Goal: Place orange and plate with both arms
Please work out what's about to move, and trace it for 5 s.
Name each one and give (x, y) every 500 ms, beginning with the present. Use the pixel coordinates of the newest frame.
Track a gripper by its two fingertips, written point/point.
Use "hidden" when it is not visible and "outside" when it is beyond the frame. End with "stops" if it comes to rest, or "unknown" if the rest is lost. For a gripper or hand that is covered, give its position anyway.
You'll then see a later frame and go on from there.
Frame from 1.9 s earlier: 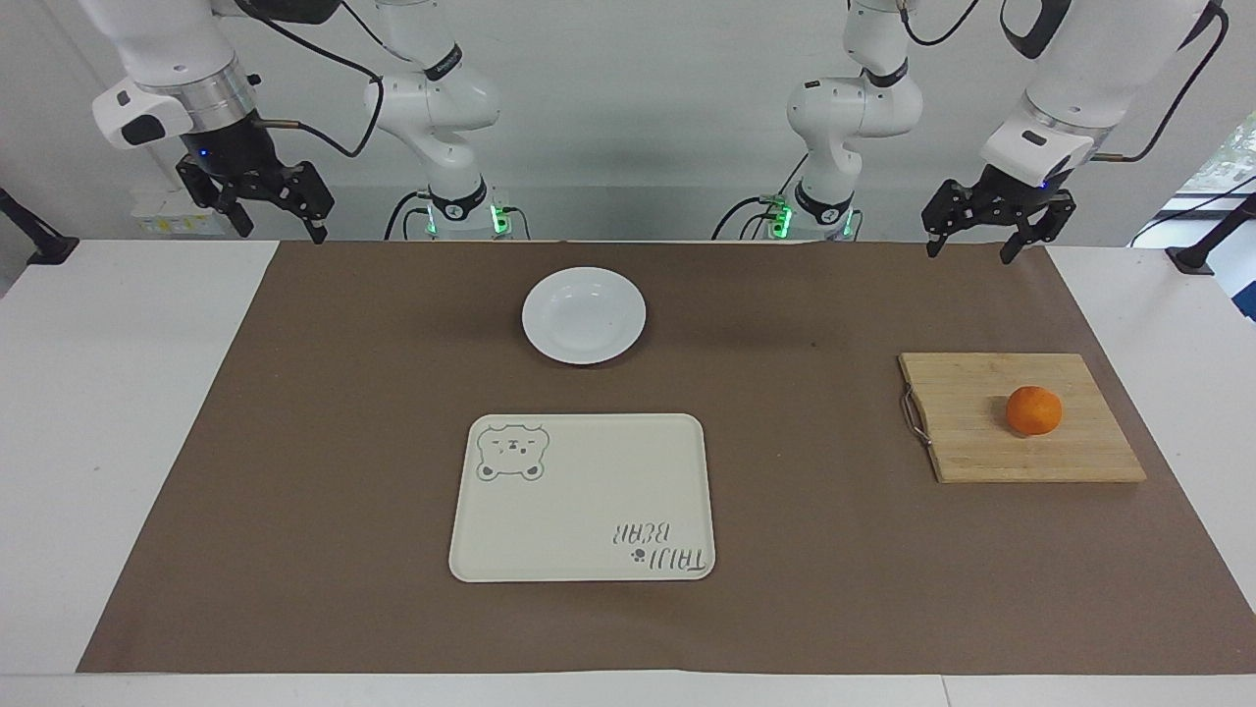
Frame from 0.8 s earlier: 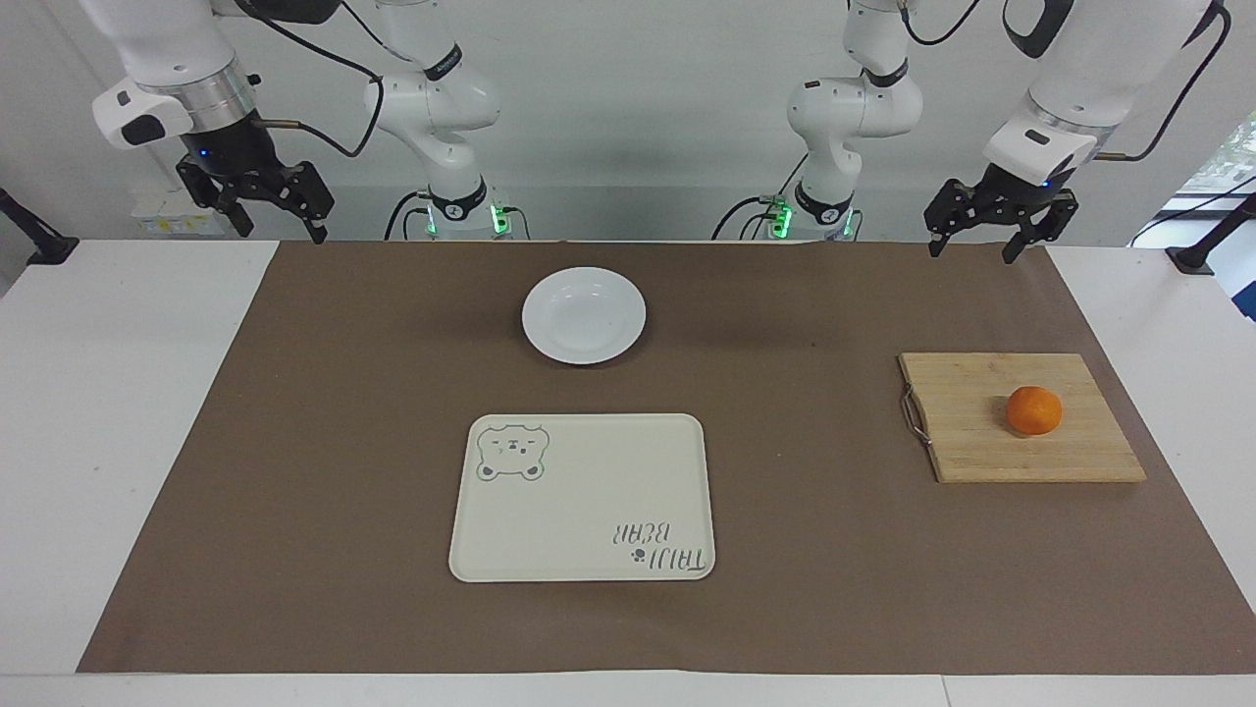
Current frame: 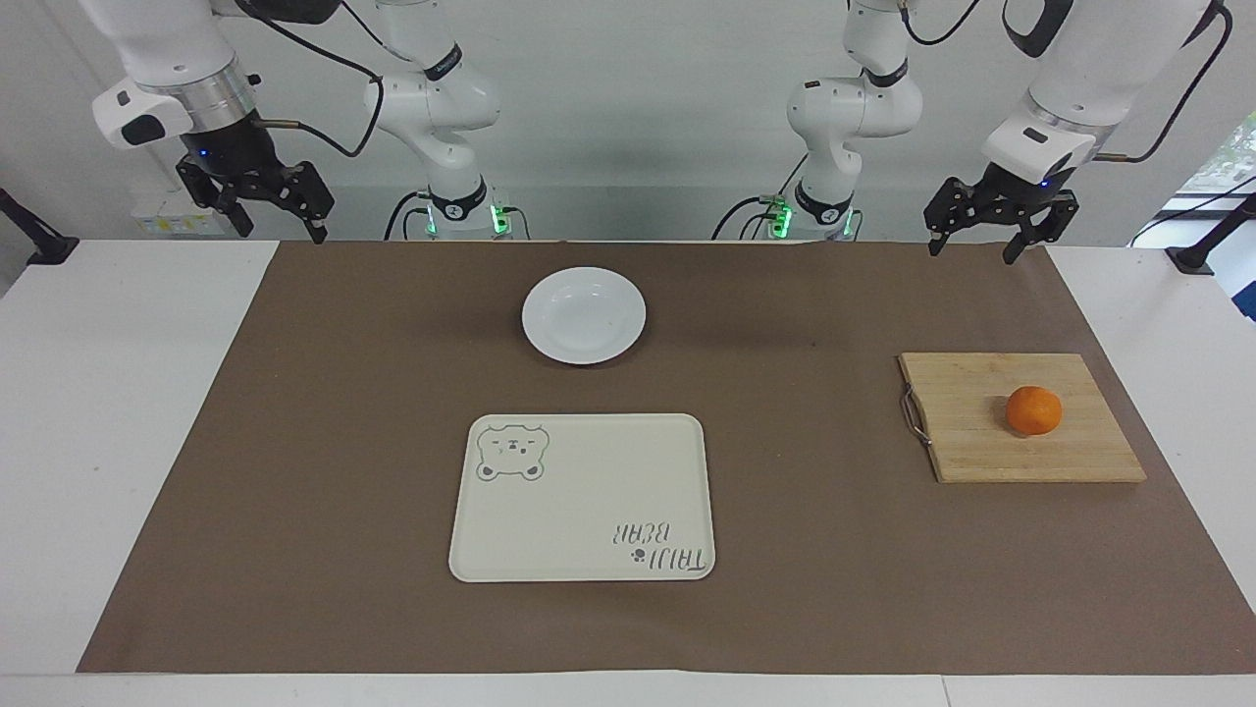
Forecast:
orange: (1032, 410) (1032, 410) (1032, 410) (1032, 410) (1032, 410) (1032, 410) (1032, 410) (1029, 407) (1028, 407) (993, 394) (832, 381)
robot's left gripper: (939, 251)/(1008, 258) (939, 251)/(1008, 258) (953, 253)/(1022, 259) (998, 308)/(1066, 317) (1007, 363)/(1072, 379) (1016, 386)/(1076, 407) (1008, 398)/(1066, 421) (1004, 399)/(1057, 421) (1006, 402)/(1052, 422) (965, 389)/(1012, 410) (809, 380)/(854, 397)

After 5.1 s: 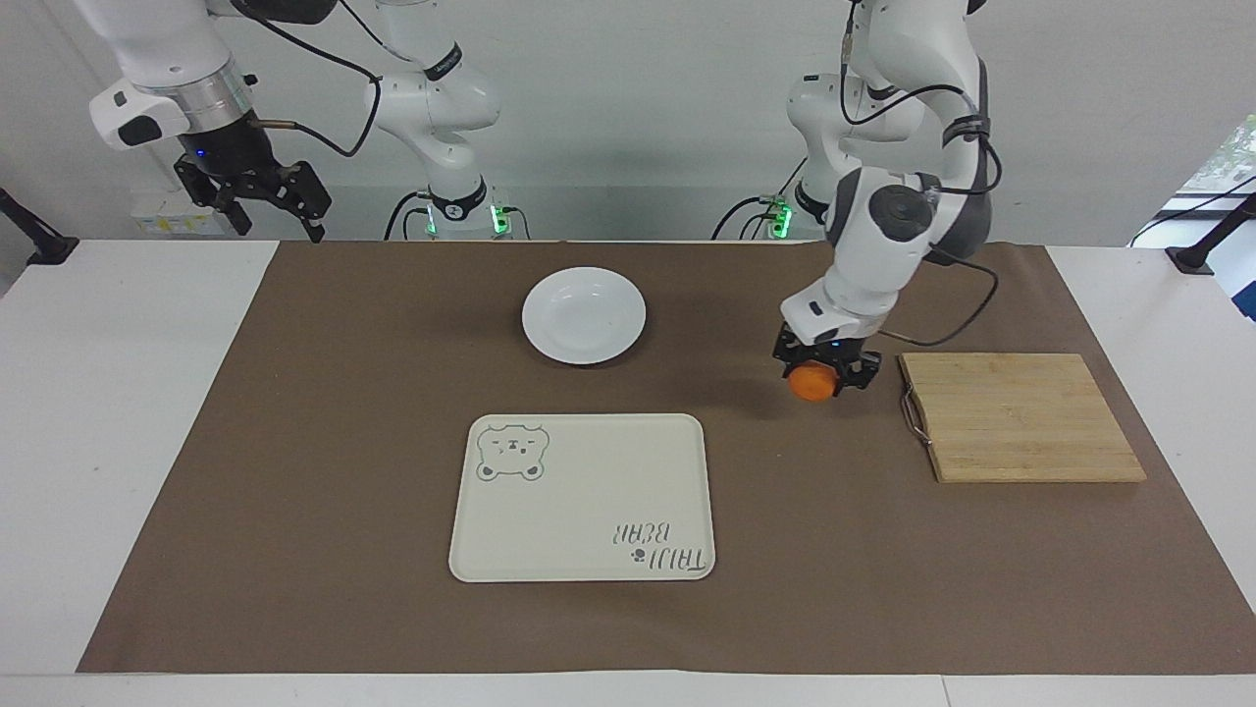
orange: (813, 379) (658, 326) (601, 309) stops
robot's left gripper: (788, 378)/(833, 393) (632, 327)/(674, 338) (576, 308)/(615, 320) (564, 305)/(610, 320) (604, 320)/(654, 333) (761, 370)/(819, 382) (868, 330)/(932, 343) (909, 284)/(982, 294) (923, 276)/(997, 286) stops
robot's right gripper: (247, 229)/(316, 236) (246, 228)/(314, 235) (244, 226)/(314, 232) (249, 228)/(318, 233) (303, 243)/(366, 241) (385, 288)/(440, 277) (452, 321)/(494, 302) (499, 324)/(536, 305) (512, 324)/(545, 307) (526, 321)/(556, 305) (540, 317)/(550, 313)

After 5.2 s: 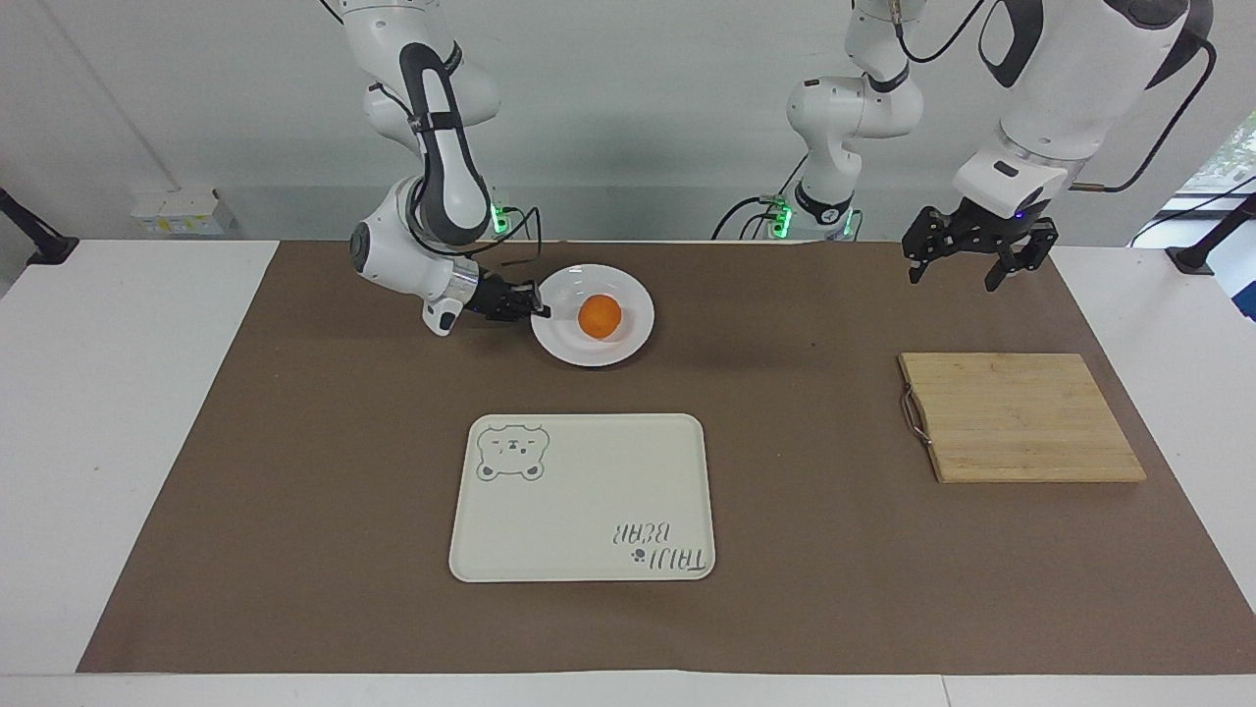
orange: (600, 316) (617, 330) (618, 335) (612, 355) (618, 405) (629, 459) (632, 482) (621, 472) (611, 460) stops
white plate: (593, 314) (593, 321) (589, 325) (581, 346) (583, 406) (591, 471) (594, 490) stops
robot's right gripper: (544, 315)/(548, 314) (545, 320)/(547, 319) (541, 323)/(543, 321) (531, 338)/(533, 336) (523, 400)/(525, 399) (533, 461)/(535, 461) (536, 481)/(538, 480) (526, 483)/(536, 480) (470, 474)/(514, 462) (394, 424)/(454, 417) (317, 344)/(382, 345)

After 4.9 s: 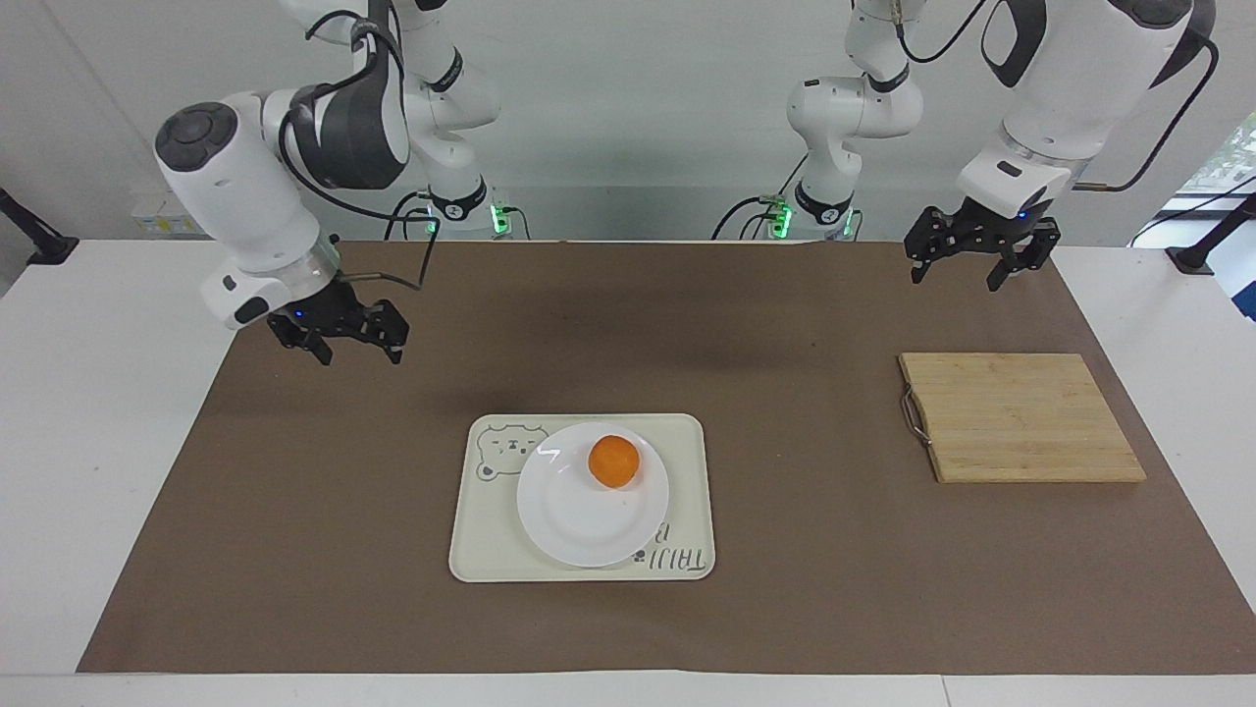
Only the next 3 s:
robot's right gripper: (330, 358)/(394, 357) (257, 289)/(321, 294) (237, 222)/(307, 226) (252, 214)/(324, 217) (265, 219)/(337, 220) stops

